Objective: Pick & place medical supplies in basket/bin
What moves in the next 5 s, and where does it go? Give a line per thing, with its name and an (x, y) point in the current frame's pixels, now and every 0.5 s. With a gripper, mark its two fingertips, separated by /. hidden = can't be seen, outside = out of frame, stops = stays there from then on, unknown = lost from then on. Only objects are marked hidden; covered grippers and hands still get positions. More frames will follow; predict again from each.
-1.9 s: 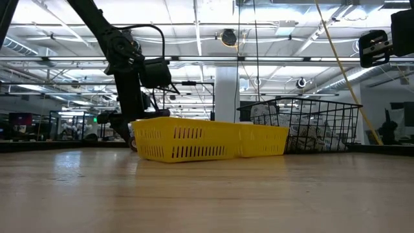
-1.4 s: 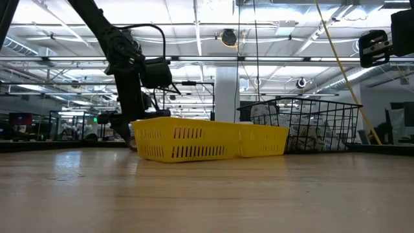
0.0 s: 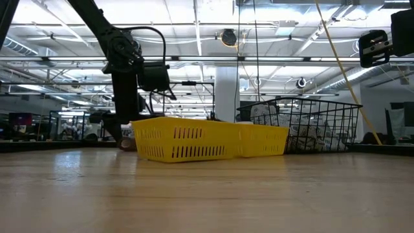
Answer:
brown bandage roll: (136, 144) (136, 144) (136, 144) (136, 144) (136, 144) (136, 144) (141, 136) (161, 109) (187, 71) (187, 74) (186, 106)
robot's left gripper: (124, 147)/(141, 148) (124, 146)/(141, 146) (124, 145)/(141, 145) (124, 144)/(141, 145) (125, 144)/(139, 145) (128, 144)/(137, 145) (130, 143)/(139, 144) (161, 110)/(169, 107) (187, 78)/(194, 67) (190, 68)/(196, 58) (187, 111)/(196, 104)

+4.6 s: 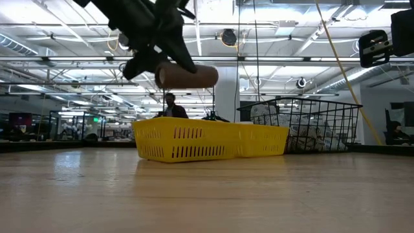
brown bandage roll: (187, 76) (186, 113) (184, 120) (186, 120) (190, 120) stops
robot's left gripper: (189, 78)/(196, 68) (186, 116)/(196, 110) (184, 124)/(193, 118) (184, 124)/(195, 117) (185, 127)/(204, 112) (191, 53)/(199, 28) outside outside (117, 42)/(114, 23) (113, 47)/(110, 31) (112, 60)/(109, 48)

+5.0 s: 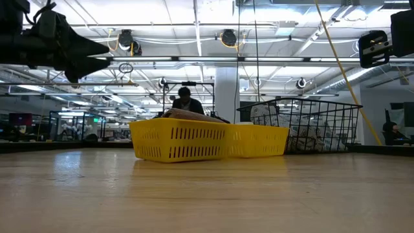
robot's right gripper: (396, 56)/(396, 56) (381, 47)/(381, 47) (386, 53)/(386, 53) stops

